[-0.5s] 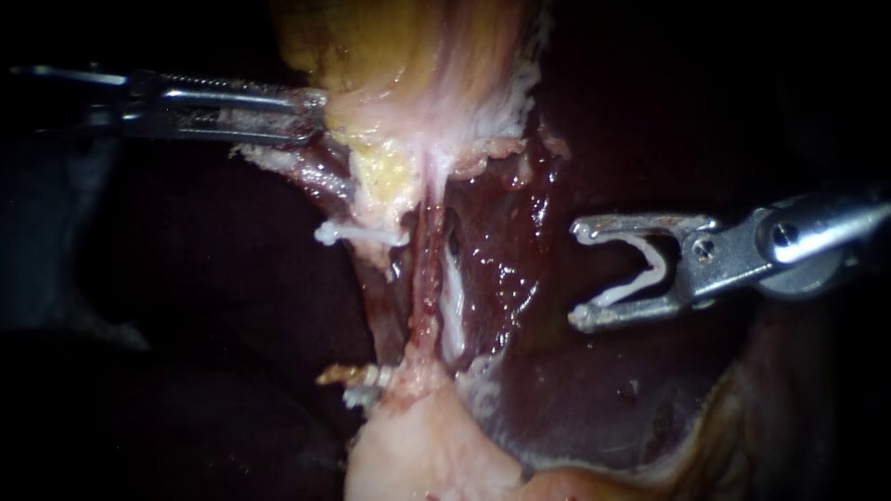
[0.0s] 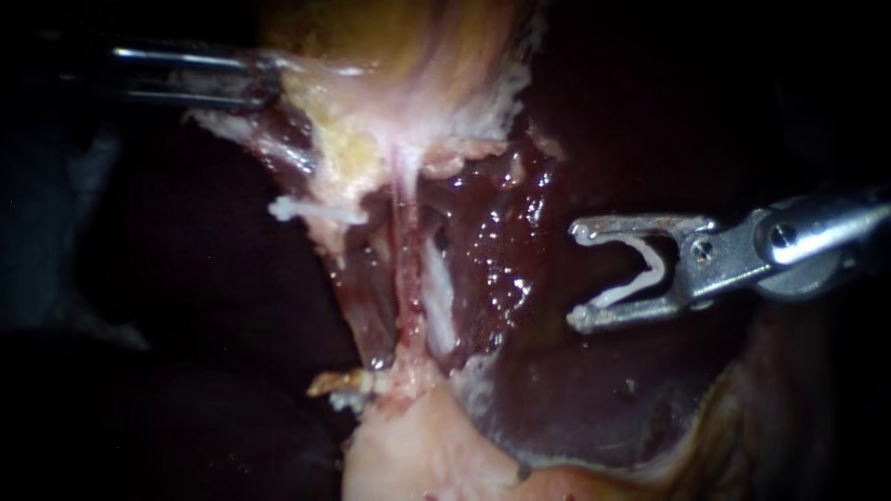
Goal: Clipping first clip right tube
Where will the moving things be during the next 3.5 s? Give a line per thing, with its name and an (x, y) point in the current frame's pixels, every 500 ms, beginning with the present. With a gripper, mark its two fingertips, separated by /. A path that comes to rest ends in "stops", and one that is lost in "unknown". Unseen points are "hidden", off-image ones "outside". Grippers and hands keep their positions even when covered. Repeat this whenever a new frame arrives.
white surgical clip: (626, 270) (557, 296) (489, 322) (421, 327) (392, 336) (384, 373) stops
gallbladder with tubes: (393, 97) (380, 94) (367, 90) (365, 89) (365, 90) (365, 94) stops
left gripper: (283, 65)/(274, 100) (266, 57)/(257, 93) (248, 48)/(239, 85) stops
right gripper: (571, 230)/(569, 320) (506, 258)/(502, 343) (442, 287)/(434, 366) (379, 294)/(369, 369) (350, 308)/(342, 382) (334, 348)/(334, 419) (329, 354)/(329, 405) (324, 361)/(324, 391)

